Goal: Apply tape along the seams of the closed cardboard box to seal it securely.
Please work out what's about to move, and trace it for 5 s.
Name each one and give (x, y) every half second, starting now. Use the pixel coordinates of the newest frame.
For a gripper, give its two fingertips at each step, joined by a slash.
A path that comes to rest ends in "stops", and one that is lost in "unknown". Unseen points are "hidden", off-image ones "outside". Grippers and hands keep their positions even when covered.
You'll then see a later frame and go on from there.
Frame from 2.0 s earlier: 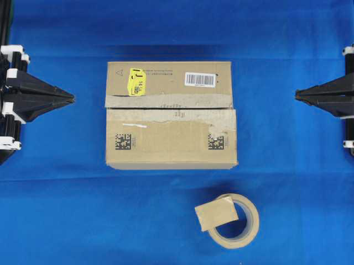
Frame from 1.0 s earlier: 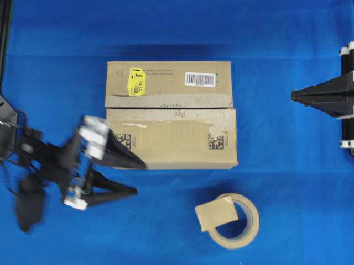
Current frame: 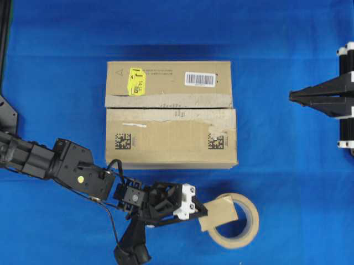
piece of tan tape: (216, 213) (217, 213) (214, 213) (207, 190) (197, 143) (185, 115) (179, 109) (177, 109) stops
robot's left gripper: (214, 219)/(196, 224) (214, 225)/(204, 227) (211, 225)/(209, 225) (204, 206)/(202, 206) (192, 153)/(191, 154) (183, 120)/(182, 121) (176, 117)/(175, 118) (171, 120)/(169, 121) stops
robot's right gripper: (295, 106)/(294, 93) (293, 107)/(292, 94) (291, 108)/(290, 95) (291, 111)/(290, 98) (296, 111)/(295, 98) (297, 111)/(296, 97) (289, 114)/(288, 100) (277, 116)/(276, 103) (243, 113)/(242, 91) (205, 116)/(206, 79) (188, 115)/(191, 83)

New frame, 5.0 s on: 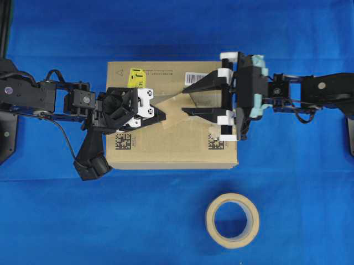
robot's left gripper: (170, 120)/(168, 121) (170, 121)/(168, 121) (170, 117)/(168, 118) (170, 108)/(163, 112) (173, 103)/(160, 110) (169, 104)/(154, 111) (166, 98)/(154, 109) (166, 101)/(165, 104) (180, 106)/(180, 108) (174, 106)/(174, 108) (159, 107)/(160, 109)
robot's right gripper: (189, 114)/(191, 83) (188, 118)/(190, 87) (189, 120)/(191, 91) (189, 119)/(191, 90) (190, 119)/(194, 91) (192, 120)/(195, 91) (196, 114)/(199, 84) (196, 95)/(197, 84) (173, 97)/(174, 87) (168, 105)/(170, 96) (191, 112)/(193, 103)

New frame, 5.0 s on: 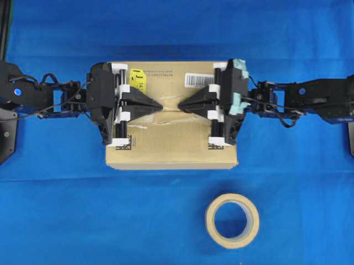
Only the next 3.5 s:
robot's left gripper: (160, 107)/(160, 109) (163, 110)/(163, 112) (193, 115)/(193, 117) (187, 119)/(187, 121) (166, 118)/(166, 120) (162, 122)/(162, 124) (160, 135)/(160, 137) (128, 124)/(128, 127)
robot's right gripper: (189, 111)/(191, 102) (195, 109)/(197, 100) (176, 104)/(177, 94) (170, 114)/(171, 104) (186, 121)/(187, 112) (202, 124)/(203, 116) (208, 123)/(209, 114) (234, 113)/(235, 102)

